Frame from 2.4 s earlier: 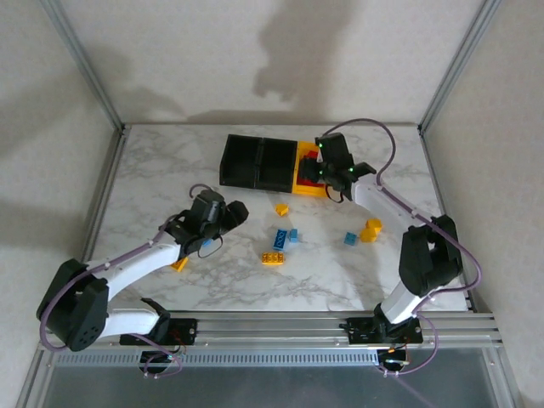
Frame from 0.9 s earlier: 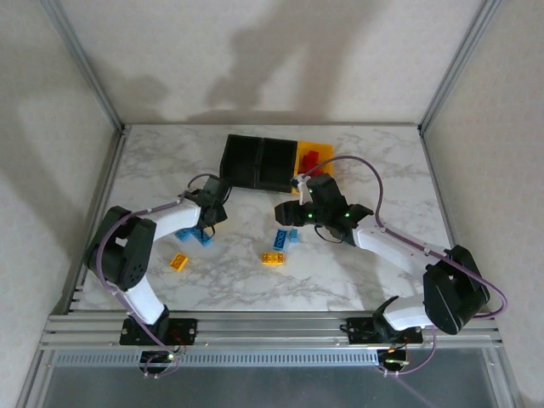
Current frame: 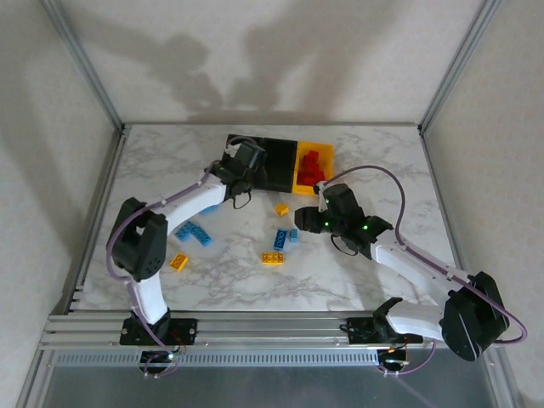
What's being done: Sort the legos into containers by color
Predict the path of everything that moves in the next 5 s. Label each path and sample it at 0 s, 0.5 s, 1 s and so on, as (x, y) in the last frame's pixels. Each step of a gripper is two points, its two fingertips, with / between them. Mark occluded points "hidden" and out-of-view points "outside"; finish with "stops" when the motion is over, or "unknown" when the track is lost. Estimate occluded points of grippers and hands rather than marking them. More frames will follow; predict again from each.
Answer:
robot's left gripper: (248, 178)/(259, 174) (270, 168)/(280, 165) (269, 167)/(284, 164) (252, 177)/(269, 173) (201, 217)/(222, 207) (175, 241)/(195, 226) (168, 249)/(187, 233) (167, 263)/(187, 246) (168, 267)/(185, 252) (170, 264)/(183, 253) (179, 242)/(191, 231)
robot's right gripper: (297, 216)/(311, 215) (303, 220)/(317, 220) (302, 217)/(318, 217) (297, 215)/(312, 214) (279, 219)/(295, 216) (267, 224)/(282, 220) (266, 225)/(281, 220) (266, 226)/(281, 221) (265, 224)/(280, 220) (265, 224)/(280, 219) (268, 220)/(283, 216)

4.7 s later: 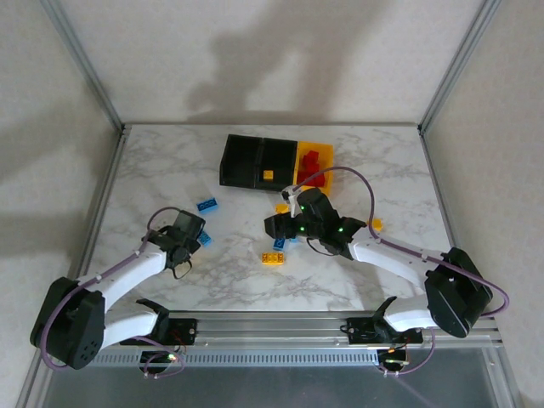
robot's left gripper: (174, 254)/(186, 243) (188, 231)/(200, 221) (219, 206)/(232, 198) (253, 175)/(266, 168) (274, 166)/(286, 159) (273, 171)/(288, 164) (274, 170)/(290, 163) (267, 190)/(286, 187) (273, 204)/(293, 205) (277, 205)/(293, 206) (276, 207)/(290, 209)
robot's right gripper: (266, 223)/(281, 219) (273, 215)/(288, 211) (284, 210)/(299, 208) (294, 210)/(309, 209) (301, 208)/(317, 208) (303, 208)/(319, 208) (304, 208)/(320, 208) (304, 211)/(322, 211) (305, 217)/(321, 216) stops

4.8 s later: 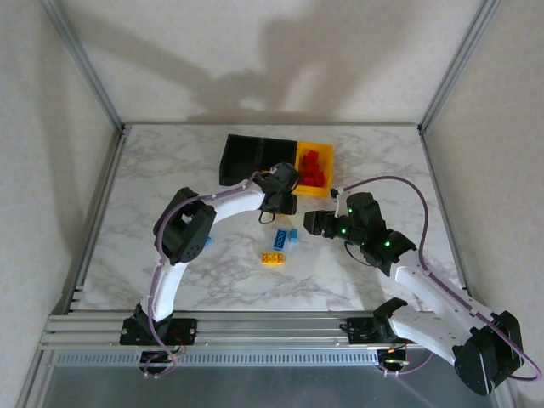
small yellow brick: (281, 209) (281, 209) hidden hidden hidden hidden hidden hidden hidden (273, 162) (273, 162)
robot's left gripper: (276, 206)/(291, 208) (277, 207)/(288, 208) (277, 190)/(288, 190) (276, 156)/(287, 155) (274, 163)/(284, 161) (271, 161)/(287, 159) (271, 169)/(288, 168) (256, 206)/(276, 205) (257, 235)/(282, 234) (260, 254)/(287, 254) (262, 257)/(281, 258)
robot's right gripper: (306, 217)/(322, 216) (307, 221)/(324, 220) (307, 220)/(323, 220) (304, 219)/(320, 220) (305, 217)/(321, 219) (306, 217)/(322, 219) (311, 216)/(328, 218) (310, 221)/(327, 222) (314, 242)/(333, 245) (315, 248)/(333, 252) (316, 248)/(334, 251)

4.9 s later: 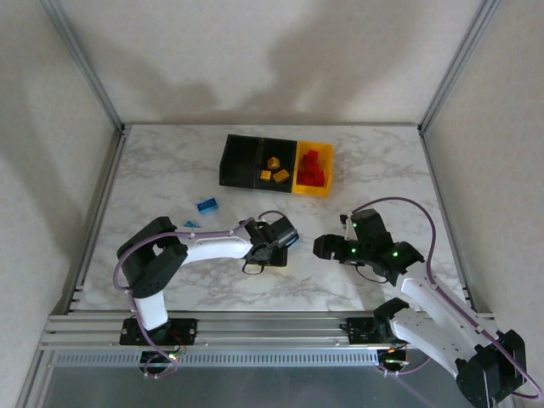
robot's left gripper: (261, 257)/(280, 258) (262, 255)/(280, 256) (265, 221)/(283, 220) (268, 178)/(285, 175) (273, 160)/(288, 156) (273, 161)/(288, 156) (273, 162)/(291, 156) (270, 162)/(290, 155) (274, 166)/(296, 160) (273, 199)/(295, 196) (274, 203)/(295, 200)
robot's right gripper: (316, 248)/(334, 252) (315, 248)/(333, 252) (312, 241)/(330, 245) (307, 231)/(325, 236) (308, 227)/(325, 232) (312, 225)/(330, 230) (315, 224)/(333, 230) (323, 212)/(342, 220) (359, 206)/(378, 219) (370, 207)/(389, 222) (368, 210)/(385, 223)

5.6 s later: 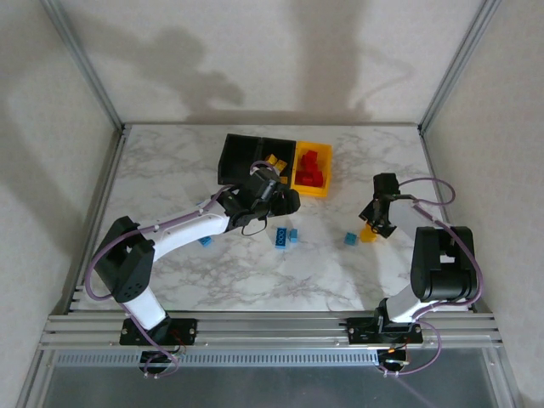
yellow brick: (368, 235) (365, 236) (363, 238) (360, 240) (360, 240) (360, 240) (359, 240) (359, 240) (354, 232) (350, 225) (337, 212)
robot's left gripper: (274, 203)/(295, 200) (273, 205)/(295, 202) (272, 208)/(293, 204) (272, 208)/(293, 204) (271, 210)/(292, 206) (271, 210)/(292, 206) (270, 210)/(291, 206) (268, 212)/(289, 208) (268, 212)/(289, 208) (267, 210)/(288, 206) (251, 204)/(270, 196)
robot's right gripper: (369, 218)/(381, 229) (371, 212)/(380, 220) (355, 214)/(372, 226) (354, 229)/(372, 242) (354, 230)/(368, 239) (353, 231)/(366, 240) (356, 225)/(366, 233) (353, 227)/(368, 237) (356, 233)/(363, 239) (358, 225)/(365, 230) (332, 202)/(339, 206)

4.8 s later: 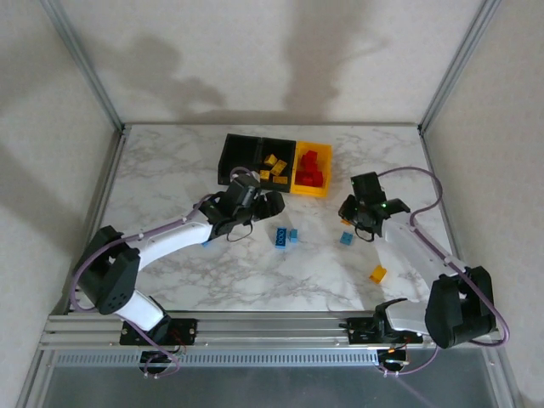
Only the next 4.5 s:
yellow brick: (348, 220) (320, 201) (292, 181) (276, 170) stops
yellow brick: (377, 274) hidden hidden hidden hidden (377, 274) (377, 274) (375, 272) (367, 268) (365, 267)
robot's left gripper: (260, 208)/(280, 202) (238, 201)/(257, 192) (230, 205)/(248, 195) (227, 205)/(246, 195) (229, 206)/(247, 195) (264, 221)/(284, 216) (286, 235)/(306, 235) stops
robot's right gripper: (346, 212)/(353, 216) (302, 179)/(309, 182) (277, 162)/(284, 165) (270, 159)/(282, 163) (280, 159)/(294, 163) (330, 204)/(353, 214) (368, 241)/(392, 261) (368, 254)/(388, 273) (366, 256)/(375, 265) (357, 256)/(369, 266)

